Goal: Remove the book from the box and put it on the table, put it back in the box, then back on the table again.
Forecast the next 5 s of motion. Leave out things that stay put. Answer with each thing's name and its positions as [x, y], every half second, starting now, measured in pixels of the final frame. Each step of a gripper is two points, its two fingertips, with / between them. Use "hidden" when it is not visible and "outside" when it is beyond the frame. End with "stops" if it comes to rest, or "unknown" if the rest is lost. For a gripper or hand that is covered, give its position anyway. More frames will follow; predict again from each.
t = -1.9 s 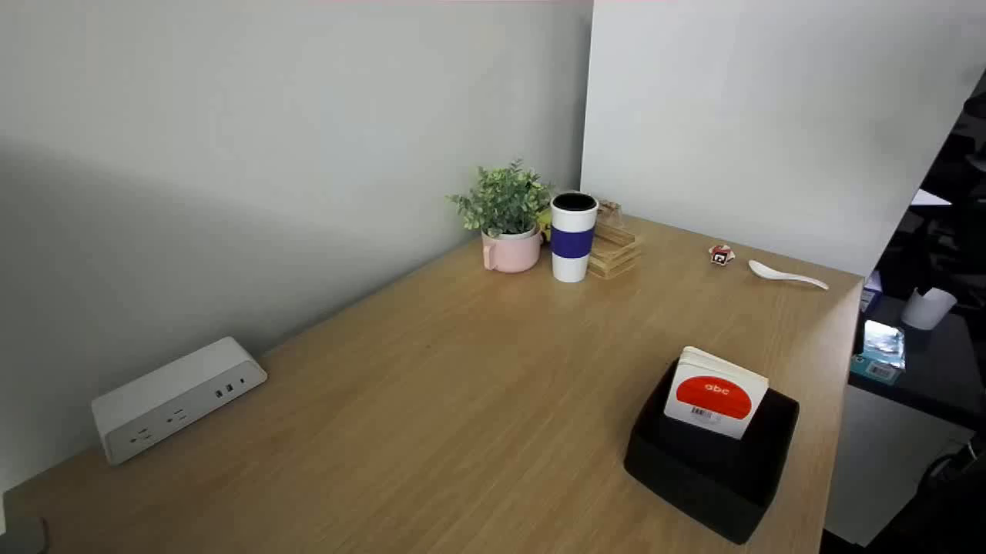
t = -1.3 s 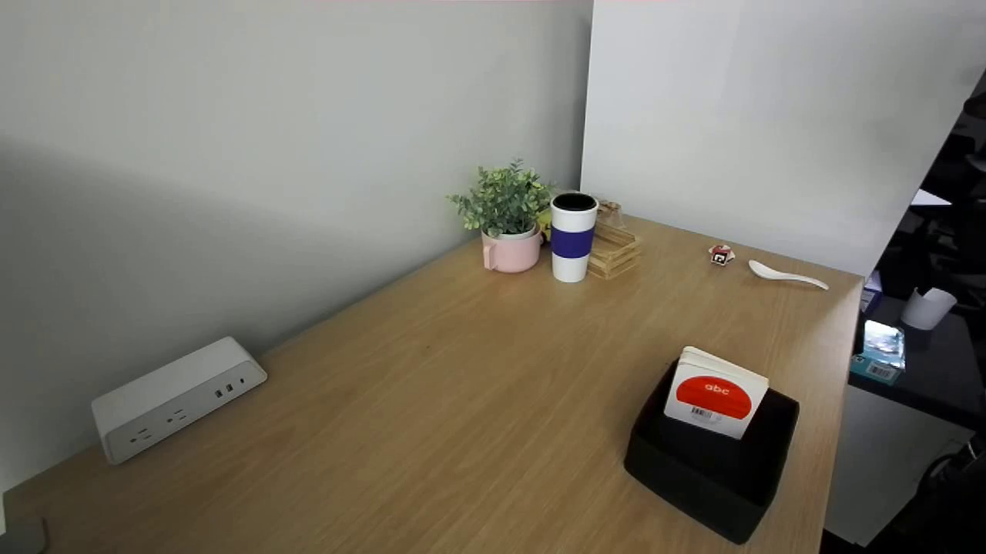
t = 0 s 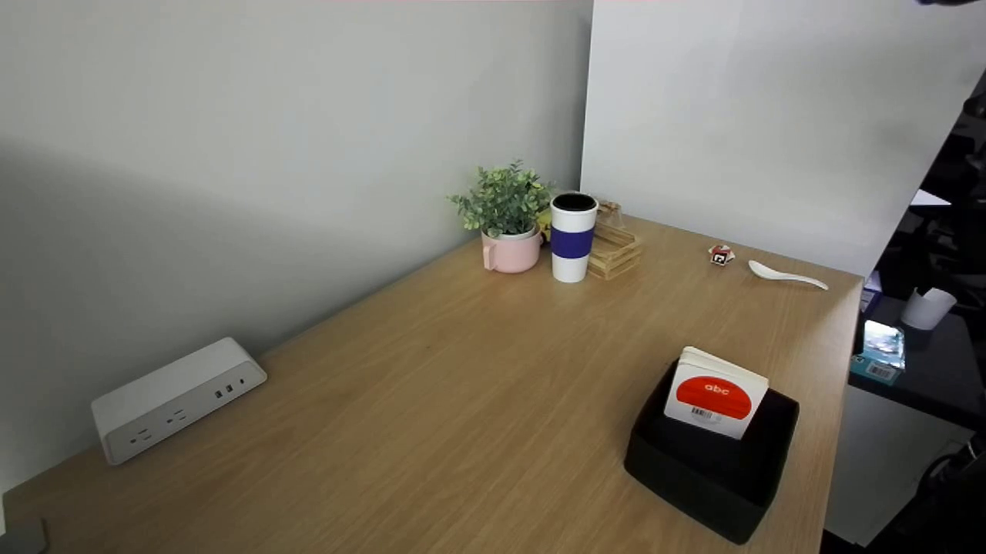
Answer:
gripper: outside [970, 178]/outside [927, 219]/outside [831, 281]/[853, 305] [795, 293]/[803, 315] [782, 298]/[786, 320] [743, 327]/[738, 352] [733, 333]/[724, 358] [717, 349]/[686, 374] [735, 369]/[692, 395] [747, 374]/[702, 402]

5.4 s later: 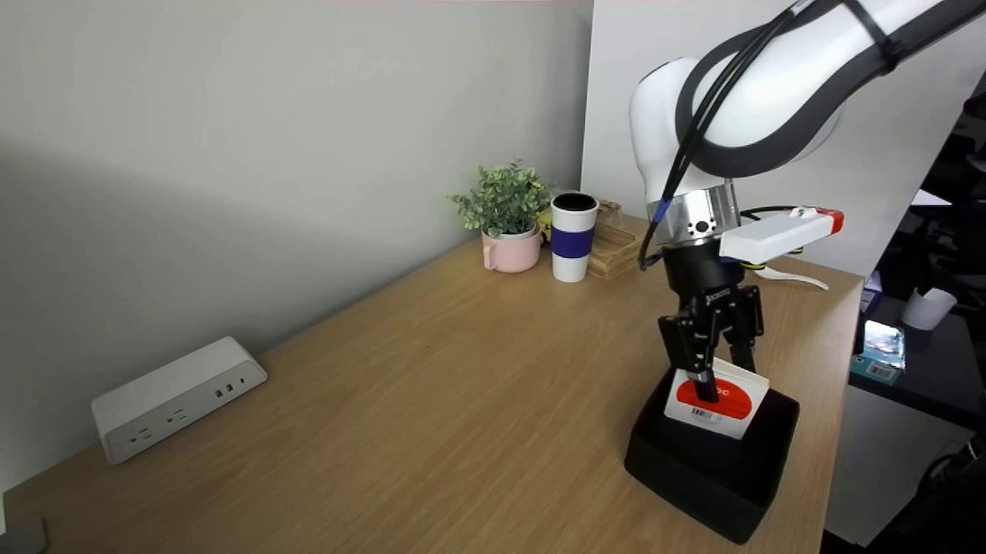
small white and red abc book: [716, 394] [716, 404] [716, 406] [721, 395] [754, 370] [793, 342] [818, 328] [823, 336] [828, 344] [818, 332] [797, 306]
gripper: [745, 378]/[710, 400] [735, 388]/[724, 395] [733, 389]/[726, 394] [736, 381]/[730, 386] [770, 345]/[764, 351] [823, 314]/[815, 320] [850, 317]/[848, 322] [858, 337]/[859, 342] [855, 338]/[854, 343] [841, 312]/[837, 317] [811, 266]/[806, 269]

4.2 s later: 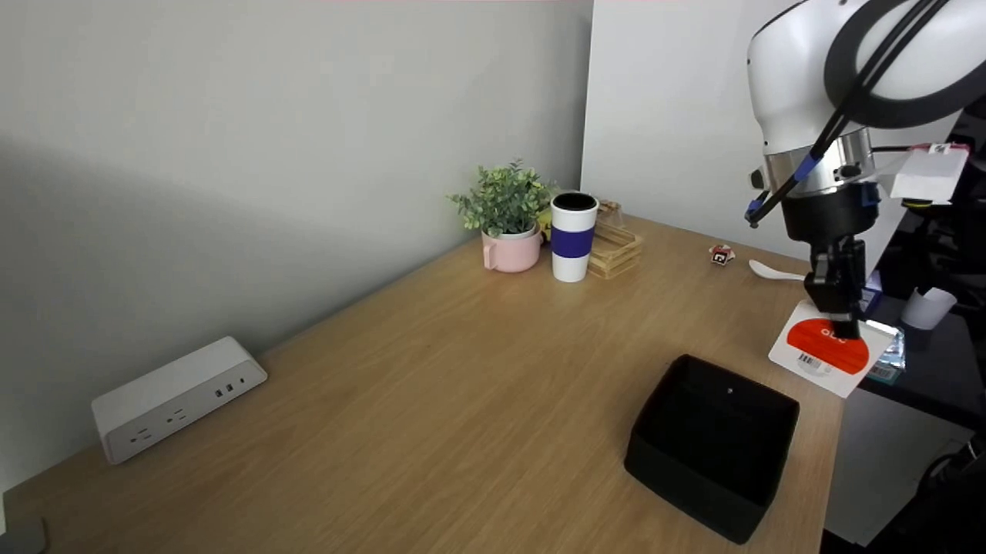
small white and red abc book: [830, 348] [809, 322] [789, 296] [772, 278] [772, 287] [776, 279] [770, 280] [767, 292] [766, 300] stops
gripper: [851, 332]/[849, 337] [830, 293]/[825, 297] [804, 259]/[800, 262] [789, 266]/[784, 267] [791, 273]/[785, 275] [794, 262]/[788, 264] [782, 266]/[777, 268] [782, 278]/[776, 280] [781, 286]/[775, 288] [781, 286]/[775, 288] [789, 280]/[764, 289]

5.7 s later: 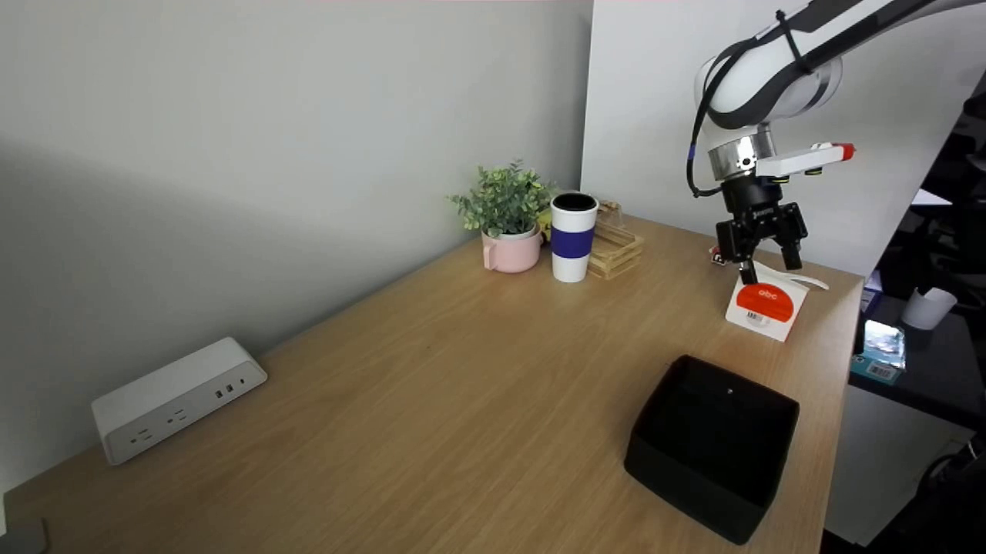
small white and red abc book: [766, 303] [766, 303] [766, 303] [766, 303] [766, 303] [766, 303] [766, 303] [768, 302] [769, 296] [775, 278] [794, 265]
gripper: [794, 272]/[755, 286] [791, 260]/[752, 273] [807, 225]/[767, 235] [811, 230]/[770, 240] [811, 255]/[769, 267] [798, 274]/[759, 289] [785, 280]/[749, 295] [773, 288]/[757, 295] [766, 287]/[761, 289] [766, 263]/[760, 265] [791, 247]/[786, 251]

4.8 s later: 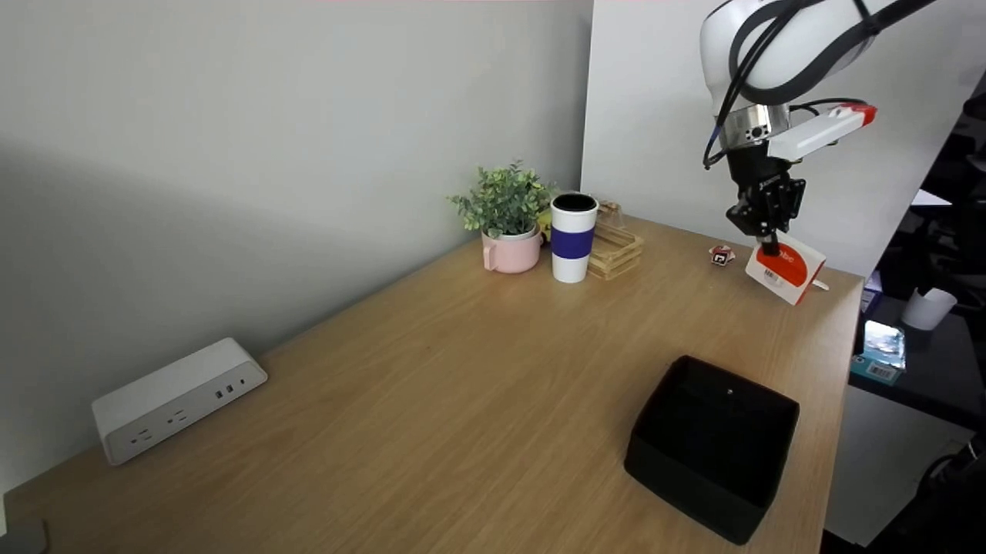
small white and red abc book: [786, 266] [806, 263] [826, 260] [833, 259] [798, 273] [781, 277] [795, 257] [765, 262] [733, 286] [699, 321] [664, 355]
gripper: [780, 251]/[774, 255] [802, 246]/[797, 252] [816, 245]/[816, 251] [819, 244]/[821, 250] [779, 265]/[784, 270] [764, 269]/[772, 273] [791, 238]/[801, 241] [747, 250]/[758, 251] [739, 263]/[751, 264] [685, 299]/[696, 303] [647, 337]/[657, 342]

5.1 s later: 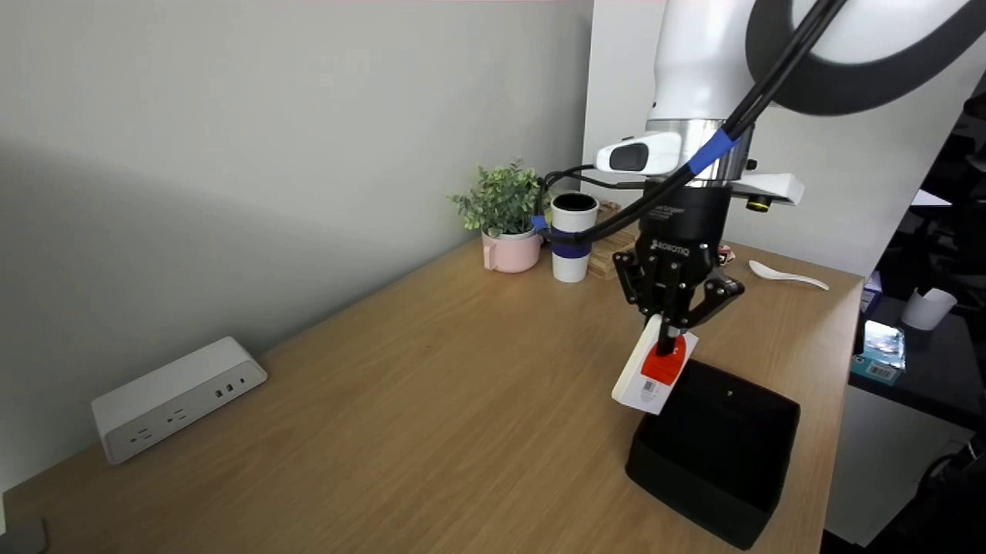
small white and red abc book: [655, 365] [669, 371] [669, 324] [684, 315] [749, 384] [791, 412] [794, 412] [735, 396] [710, 402] [706, 383] [707, 342]
black open box: [713, 451] [730, 456] [733, 457] [733, 457] [733, 457] [733, 457] [717, 446] [674, 416] stops
gripper: [651, 346]/[661, 351] [664, 353]/[675, 359] [668, 310]/[679, 316] [682, 289]/[695, 296] [743, 369]/[758, 376] [800, 399]/[817, 406] [785, 385]/[798, 390] [718, 376]/[730, 380] [699, 387]/[712, 391] [697, 363]/[711, 366] [699, 318]/[713, 321]

